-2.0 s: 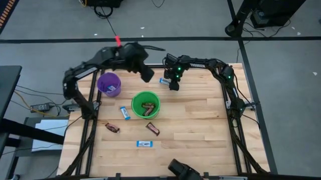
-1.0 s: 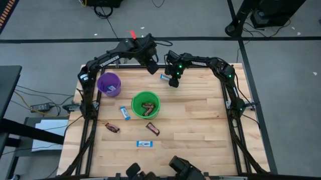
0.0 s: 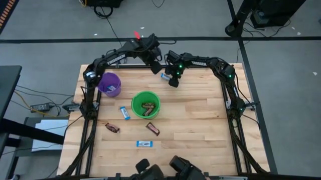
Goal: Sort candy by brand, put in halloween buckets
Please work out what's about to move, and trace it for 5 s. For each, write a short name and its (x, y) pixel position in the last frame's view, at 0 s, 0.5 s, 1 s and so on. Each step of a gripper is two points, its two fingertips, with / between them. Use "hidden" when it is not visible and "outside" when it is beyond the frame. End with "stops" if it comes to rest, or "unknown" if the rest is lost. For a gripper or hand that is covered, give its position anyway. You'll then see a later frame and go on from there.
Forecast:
robot's left gripper: (155, 64)/(158, 68) (150, 50)/(154, 54) (140, 61)/(145, 66) (135, 67)/(140, 72) (133, 68)/(138, 73) (133, 69)/(138, 74) (133, 70)/(138, 75) (133, 70)/(138, 75) (133, 70)/(138, 76) (133, 69)/(138, 75) (131, 66)/(136, 72)
robot's right gripper: (170, 86)/(172, 81) (171, 87)/(173, 82) (169, 77)/(169, 70) (172, 84)/(172, 78) (170, 85)/(170, 80) (166, 79)/(167, 73) (167, 82)/(168, 77) (167, 83)/(168, 79) (168, 82)/(169, 82) (169, 82)/(169, 82) (166, 70)/(166, 70)

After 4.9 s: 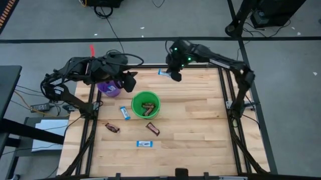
blue and white candy bar: (166, 74) (162, 69) (166, 69) (169, 69) (174, 81) (180, 101) stops
robot's left gripper: (132, 67)/(137, 72) (136, 66)/(141, 71) (149, 71)/(154, 75) (162, 67)/(166, 71) (166, 67)/(170, 71) (167, 69)/(171, 73) (168, 76)/(171, 81) stops
robot's right gripper: (166, 73)/(166, 72) (164, 67)/(164, 67) (165, 69)/(165, 69) (172, 68)/(172, 68) (172, 69)/(172, 69) (176, 75)/(176, 74) (185, 90)/(185, 89) (182, 100)/(182, 99) (181, 102)/(182, 97) (183, 104)/(185, 96) (181, 105)/(182, 98)

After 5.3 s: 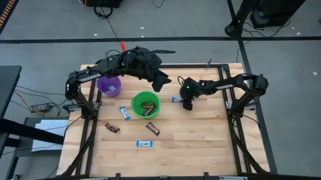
blue and white candy bar: (179, 100) (177, 96) (177, 90) (180, 78) (181, 78) (182, 78) (182, 78) (182, 78) (182, 78) (182, 77) (175, 73)
robot's left gripper: (168, 77)/(171, 81) (168, 77)/(170, 81) (162, 79)/(165, 83) (165, 78)/(169, 82) (167, 77)/(171, 80) (170, 75)/(175, 77) (174, 76)/(178, 78) (178, 77)/(182, 79) (181, 77)/(182, 78) (181, 77)/(182, 77) (172, 73)/(172, 73)
robot's right gripper: (181, 104)/(182, 101) (180, 104)/(180, 104) (179, 88)/(179, 88) (182, 76)/(182, 76) (183, 77)/(183, 77) (184, 77)/(184, 77) (184, 77)/(184, 77) (184, 77)/(184, 77) (184, 76)/(184, 76) (184, 76)/(185, 75) (194, 66)/(196, 62)

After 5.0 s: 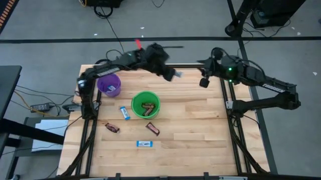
blue and white candy bar: (175, 73) (136, 72) (112, 77) (109, 86) stops
robot's left gripper: (172, 73)/(172, 73) (117, 60)/(118, 60) (112, 78)/(113, 78) (105, 82)/(106, 82) (102, 80)/(107, 80) (137, 69)/(140, 70) (130, 101)/(132, 105) (120, 107)/(121, 112) (114, 125)/(114, 131) (109, 129)/(109, 136) (111, 124)/(110, 133)
robot's right gripper: (194, 66)/(196, 62) (201, 64)/(203, 60) (199, 65)/(202, 61) (199, 66)/(202, 61) (198, 67)/(201, 62) (198, 67)/(200, 63) (191, 77)/(192, 73) (188, 78)/(190, 75) (187, 82)/(189, 78) stops

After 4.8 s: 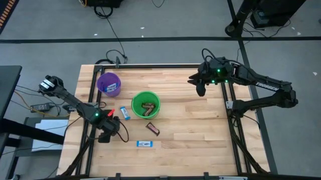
brown candy bar: hidden hidden hidden hidden (125, 131) (137, 110) (142, 105) hidden hidden hidden (147, 107)
robot's left gripper: (111, 125)/(110, 134) (112, 126)/(112, 134) (111, 131)/(111, 133) (116, 135)/(116, 136) (125, 133)/(125, 135) (146, 116)/(145, 117) (145, 112)/(143, 113) (151, 108)/(151, 110) (147, 100)/(148, 101) (146, 99)/(150, 102) (134, 108)/(139, 113)
robot's right gripper: (187, 82)/(189, 78) (187, 82)/(188, 79) (186, 82)/(188, 79) (186, 84)/(187, 81) (186, 85)/(187, 81) (186, 82)/(188, 79) (186, 83)/(187, 79) (186, 84)/(187, 79) (187, 86)/(188, 82) (189, 88)/(190, 84) (189, 88)/(190, 84)

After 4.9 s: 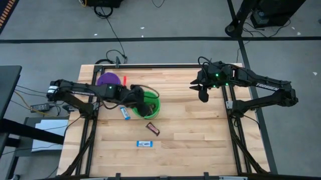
robot's left gripper: (141, 102)/(147, 107) (124, 113)/(127, 120) (121, 115)/(121, 123) (125, 117)/(122, 123) (126, 115)/(122, 121) (125, 117)/(123, 121) (127, 121)/(126, 121) (126, 122)/(126, 122) (127, 121)/(127, 121) (121, 118)/(120, 121) (123, 111)/(120, 117)
robot's right gripper: (189, 88)/(190, 84) (189, 87)/(190, 83) (189, 86)/(190, 82) (189, 86)/(190, 82) (189, 87)/(190, 83) (188, 87)/(189, 83) (188, 85)/(189, 82) (188, 84)/(190, 81) (187, 93)/(188, 88) (188, 98)/(188, 94) (186, 96)/(186, 92)

